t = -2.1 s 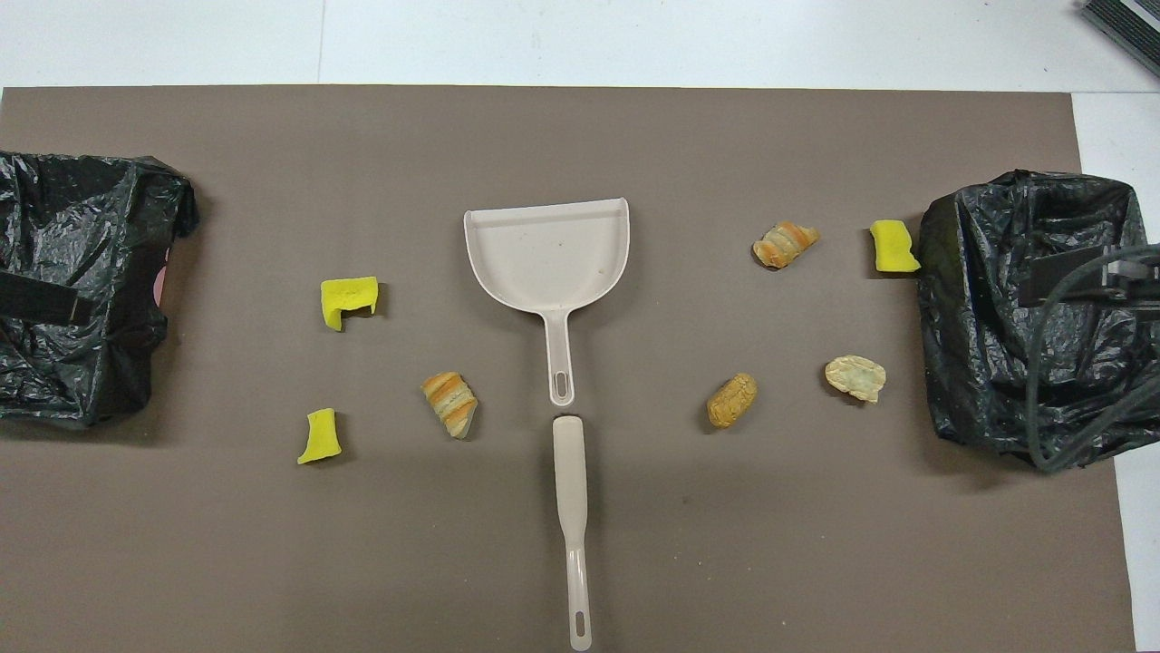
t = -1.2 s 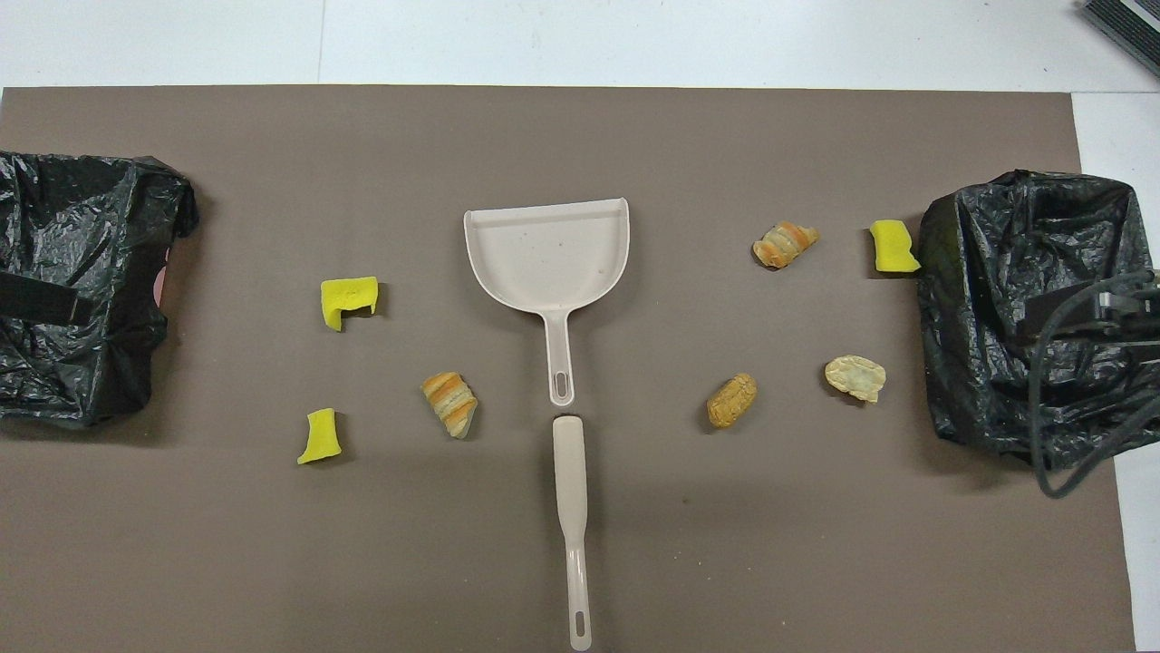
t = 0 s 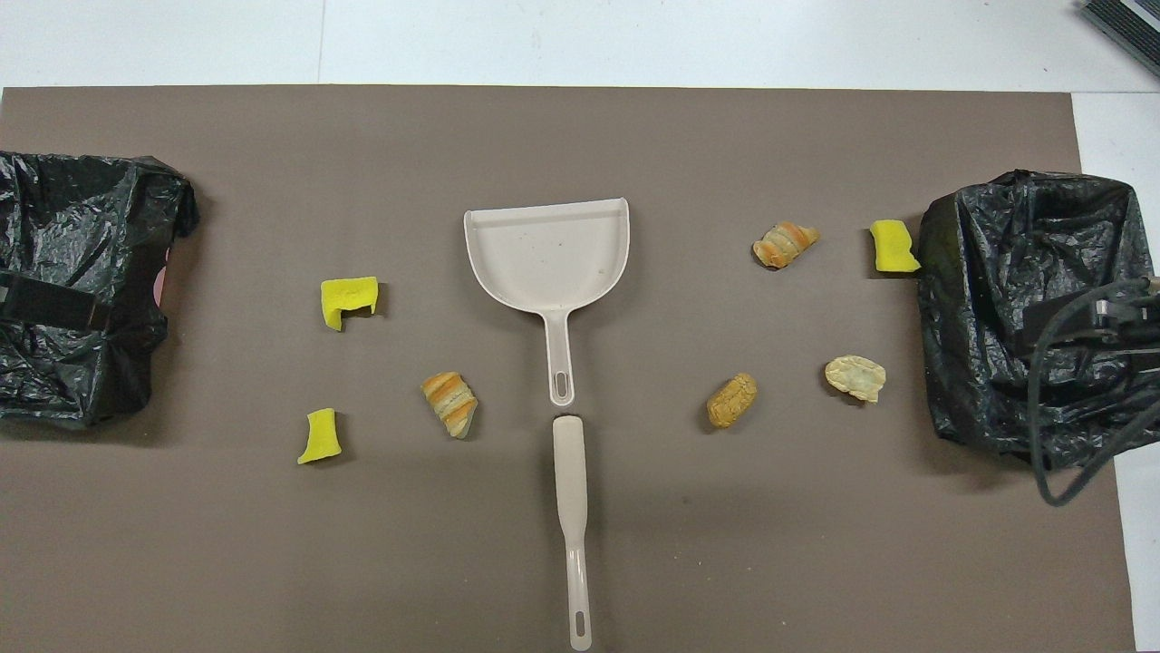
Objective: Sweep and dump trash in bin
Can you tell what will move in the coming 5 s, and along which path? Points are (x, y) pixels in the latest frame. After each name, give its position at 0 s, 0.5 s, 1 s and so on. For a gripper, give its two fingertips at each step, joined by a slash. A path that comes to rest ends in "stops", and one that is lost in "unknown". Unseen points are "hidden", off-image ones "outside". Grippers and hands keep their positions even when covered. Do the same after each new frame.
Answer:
beige dustpan: (549, 272) (549, 272) (549, 272) (549, 272) (549, 272) (549, 272) (549, 272) (546, 260) (617, 287) (690, 315) (672, 332)
beige hand brush: (573, 522) (573, 522) (573, 522) (573, 522) (573, 522) (573, 522) (573, 522) (573, 519) (544, 510) (514, 501) (418, 426)
robot's left gripper: (94, 315)/outside (104, 314)/outside (357, 382)/(261, 377) (544, 501)/(461, 496) (589, 568)/(517, 562) (584, 565)/(513, 560) (591, 562)/(521, 558) (587, 575)/(535, 572) (573, 581)/(554, 580) (533, 563)/(513, 564) (436, 479)/(414, 484)
robot's right gripper: (1137, 357)/(1025, 344) (1120, 367)/(1010, 355) (967, 302)/(875, 301) (803, 268)/(726, 268) (670, 282)/(601, 276) (592, 315)/(526, 312) (580, 338)/(549, 338) (588, 323)/(565, 328) (730, 294)/(714, 310) (785, 309)/(779, 332) (757, 316)/(756, 339)

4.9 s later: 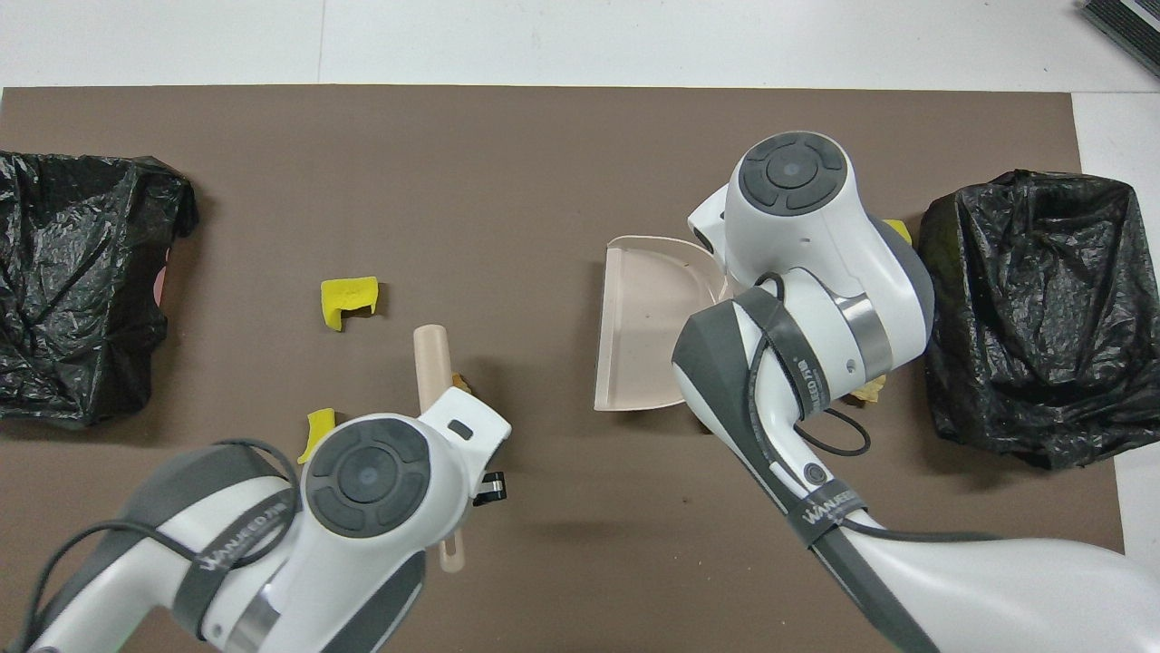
beige dustpan: (674, 326) (664, 352) (666, 358) (663, 360) (644, 379) (620, 390) (610, 388) (609, 388) (609, 388) (609, 388) (588, 404)
beige hand brush: (440, 441) (321, 371) (254, 346) (311, 351) (376, 375) (432, 404) (493, 430) (532, 432) (496, 433) (415, 437) (338, 475)
yellow L-shaped sponge piece: (348, 299) (348, 299) (354, 300) (377, 305) (428, 321) (481, 331) (530, 345) (605, 366) (618, 372) (618, 372) hidden
striped croissant piece: (449, 403) (449, 403) (449, 403) (449, 403) (452, 403) (479, 418) hidden hidden hidden (502, 437) (488, 440)
robot's left gripper: (456, 496)/(435, 500) (338, 428)/(316, 432) (248, 396)/(225, 400) (300, 391)/(279, 391) (378, 427)/(358, 425) (434, 457)/(415, 455) (496, 484)/(477, 482) (543, 493)/(523, 492) (521, 489)/(501, 492) (441, 485)/(422, 493) (367, 524)/(347, 534)
robot's right gripper: (763, 311)/(762, 335) (751, 338)/(751, 361) (754, 341)/(754, 364) (753, 341)/(753, 364) (729, 360)/(730, 383) (698, 376)/(699, 398) (690, 374)/(690, 397) (691, 374)/(690, 397) (692, 374)/(691, 397) (692, 375)/(691, 398) (672, 390)/(672, 413)

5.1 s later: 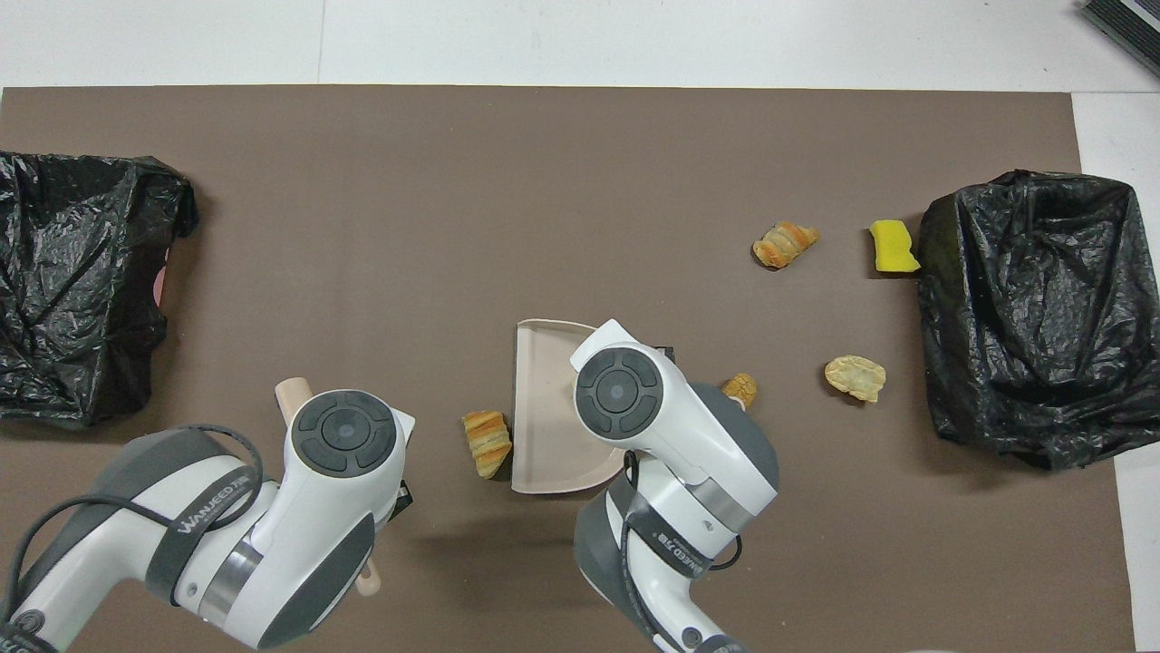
beige dustpan: (585, 406) (586, 410) (587, 417) (605, 424) (609, 426) (609, 426) (612, 421) (618, 410) (618, 410) (621, 408) (629, 402)
beige hand brush: (328, 481) (296, 499) (334, 474) (405, 462) (487, 478) (554, 470) (528, 461) (502, 470) (523, 445) (559, 386) (582, 342)
small yellow sponge wedge: hidden (323, 435) (358, 404) (432, 395) (509, 404) hidden (561, 402) (540, 413) (549, 401) (586, 358) (604, 346)
striped croissant piece: (486, 441) (484, 441) (484, 441) (484, 441) (525, 454) (589, 461) (576, 452) (586, 439) (590, 439) (597, 437) (609, 429)
robot's left gripper: (358, 528)/(338, 538) (325, 548)/(305, 559) (350, 525)/(329, 530) (418, 511)/(399, 513) (497, 534)/(478, 535) (563, 525)/(544, 523) (537, 517)/(516, 518) (509, 538)/(488, 541) (542, 497)/(522, 499) (581, 439)/(562, 441) (601, 384)/(581, 387)
robot's right gripper: (669, 395)/(668, 417) (672, 404)/(671, 426) (676, 403)/(676, 426) (692, 402)/(694, 425) (694, 403)/(698, 425) (694, 402)/(697, 425) (697, 396)/(700, 418) (703, 387)/(706, 409) (704, 386)/(707, 409) (704, 386)/(707, 408) (715, 377)/(718, 399)

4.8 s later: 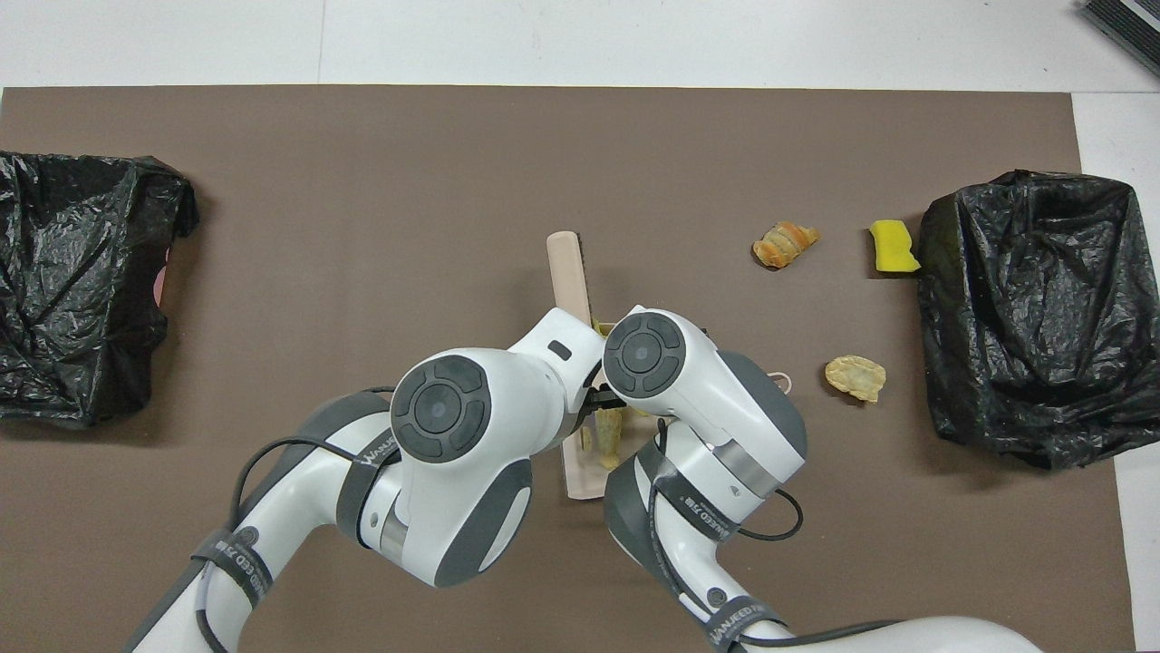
beige dustpan: (627, 404) (632, 396) (627, 392) (638, 387) (738, 369) (946, 328) (1072, 319) (1150, 310) (1138, 305) hidden (1142, 305)
beige hand brush: (578, 348) (590, 328) (584, 367) (565, 427) (560, 531) (582, 599) (581, 594) stops
yellow L-shaped sponge piece: hidden (647, 385) (644, 376) (662, 366) (763, 342) (961, 298) hidden hidden hidden hidden hidden
small yellow sponge wedge: (604, 346) hidden hidden (625, 340) (720, 319) (912, 272) (1045, 264) (1119, 262) (1089, 265) hidden hidden
striped croissant piece: (607, 432) (614, 423) (609, 421) (624, 417) (729, 400) (929, 359) (1053, 347) (1126, 339) (1079, 351) (1054, 366) (1053, 366)
robot's left gripper: (596, 396)/(576, 399) (609, 378)/(589, 380) (598, 422)/(578, 423) (577, 486)/(555, 487) (568, 588)/(547, 590) outside outside outside (604, 606)/(532, 609) (540, 441)/(462, 441) (419, 341)/(330, 341)
robot's right gripper: (713, 381)/(716, 403) (721, 374)/(724, 396) (713, 368)/(716, 390) (729, 353)/(735, 375) (833, 323)/(843, 346) (1056, 271)/(1069, 296) outside outside outside outside outside

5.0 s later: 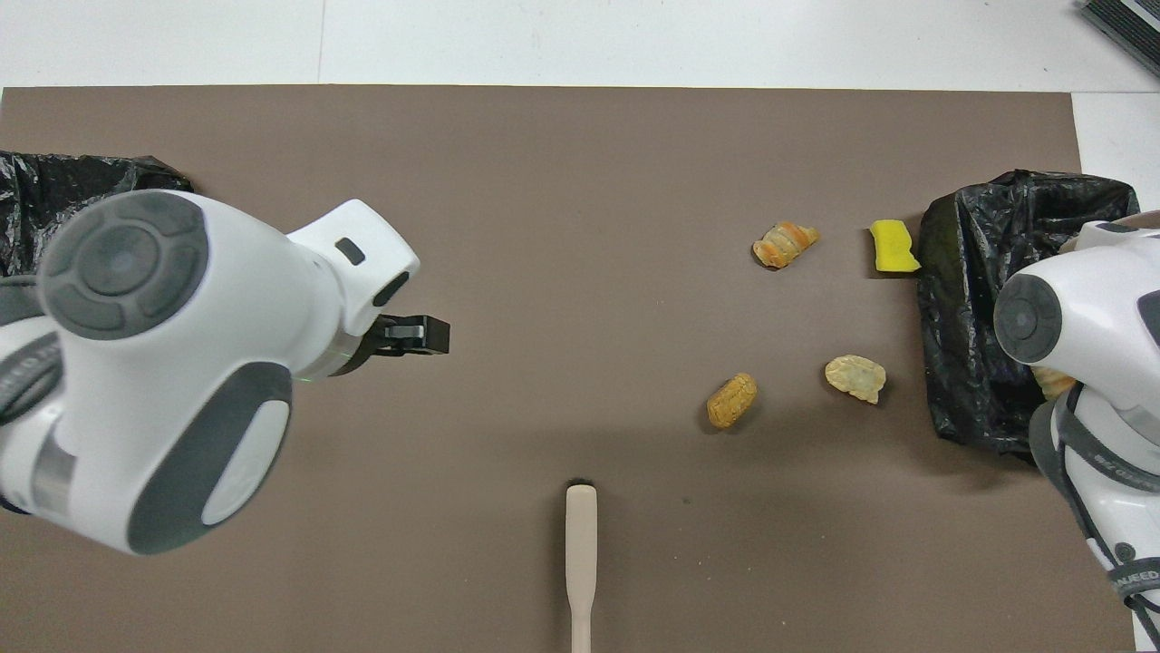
beige dustpan: (1142, 305) (1127, 305) (1049, 297) (989, 277) (873, 279) (741, 290) (637, 297) (605, 288) stops
robot's left gripper: (422, 342)/(333, 342) (272, 320)/(170, 316) (200, 317)/(94, 308) (190, 322)/(83, 310) (172, 325)/(66, 306) (137, 322)/(31, 307) (137, 323)/(31, 307) (127, 322)/(21, 308) (135, 318)/(29, 302) (241, 297)/(141, 269) (406, 299)/(318, 271)
robot's right gripper: outside outside outside (1114, 320)/(1097, 343) (941, 364)/(918, 376) (756, 392)/(731, 393) (640, 381)/(617, 378) (607, 360)/(579, 356) (618, 354)/(550, 347) (655, 420)/(579, 422) (658, 502)/(582, 506)

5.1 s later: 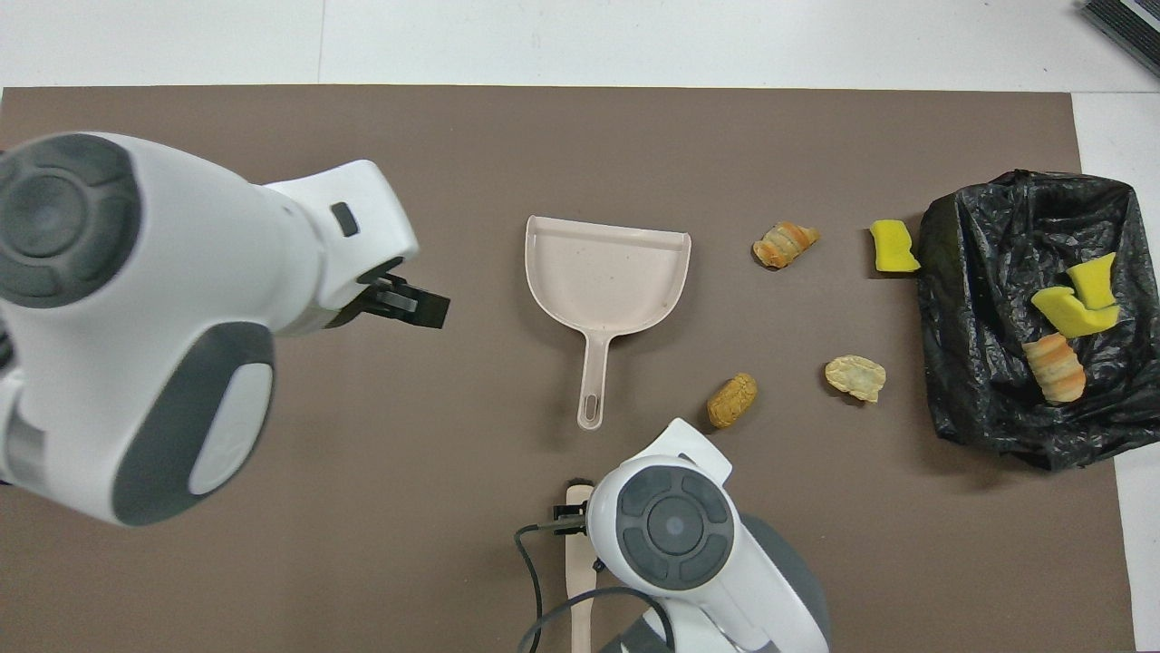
beige dustpan: (605, 288) (605, 288) (605, 288) (605, 288) (604, 288) (591, 285) (574, 292) (551, 318) (538, 359) (517, 396) (507, 417)
beige hand brush: (580, 588) (580, 588) (580, 588) (580, 588) (580, 588) (580, 588) (579, 582) (597, 560) (663, 513) (756, 433) (863, 346)
robot's left gripper: (429, 304)/(343, 276) (555, 339)/(484, 317) (598, 353)/(530, 336) (624, 363)/(559, 350) (608, 362)/(566, 354) (590, 360)/(569, 355) (536, 376)/(515, 364) (498, 378)/(483, 360) (465, 411)/(454, 391) (430, 437)/(423, 415) (421, 458)/(415, 435)
robot's right gripper: (657, 513)/(581, 517) (650, 583)/(572, 585) (644, 646)/(567, 644) outside outside (598, 645)/(553, 644) (586, 633)/(566, 633) (599, 603)/(580, 602) (666, 562)/(646, 560) (767, 471)/(746, 469) (901, 359)/(879, 362)

